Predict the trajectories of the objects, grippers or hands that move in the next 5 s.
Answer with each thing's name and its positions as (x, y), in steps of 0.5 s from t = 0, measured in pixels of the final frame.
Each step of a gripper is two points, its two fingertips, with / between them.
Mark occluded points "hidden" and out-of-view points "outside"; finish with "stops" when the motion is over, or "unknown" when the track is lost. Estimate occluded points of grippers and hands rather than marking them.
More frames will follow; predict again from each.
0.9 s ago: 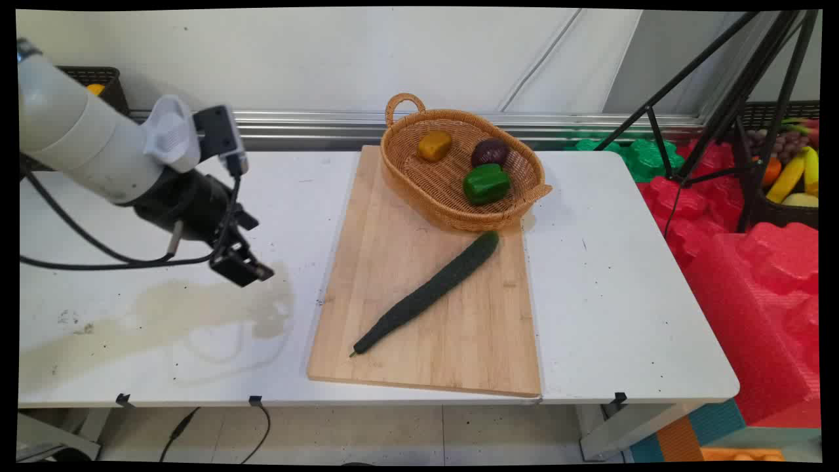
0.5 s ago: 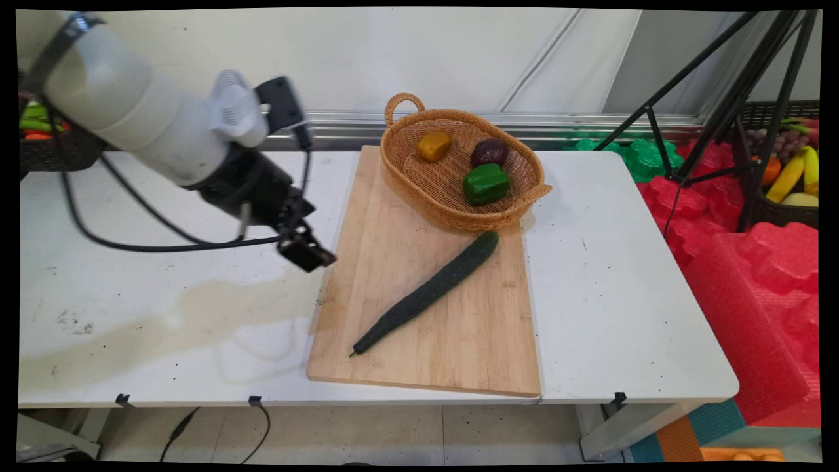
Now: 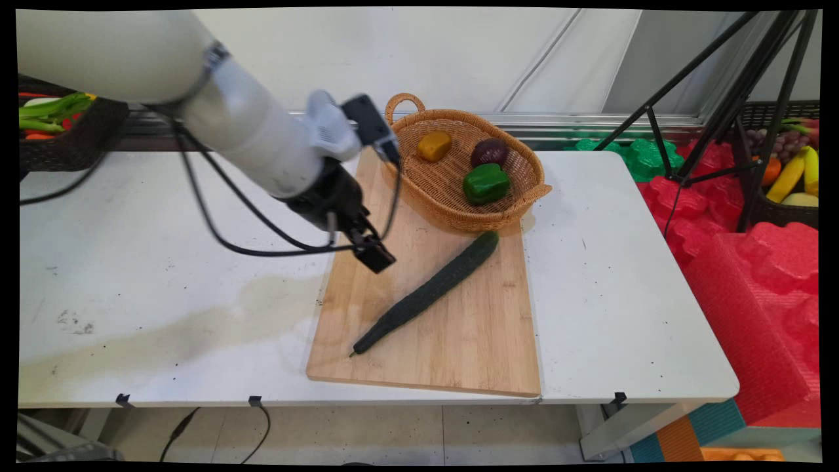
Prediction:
long dark green cucumber: (427, 292) (427, 292) (427, 292) (428, 291) (427, 281) (432, 252) (449, 185) (451, 131) (453, 129) (454, 131) (439, 132)
black two-finger gripper: (387, 265)/(363, 218) (425, 285)/(396, 242) (451, 300)/(419, 261) (455, 302)/(433, 275) (449, 289)/(435, 269) (455, 260)/(439, 240) (473, 181)/(453, 166) (478, 120)/(454, 112) (475, 116)/(450, 111) (472, 115)/(444, 113) (464, 118)/(412, 116)

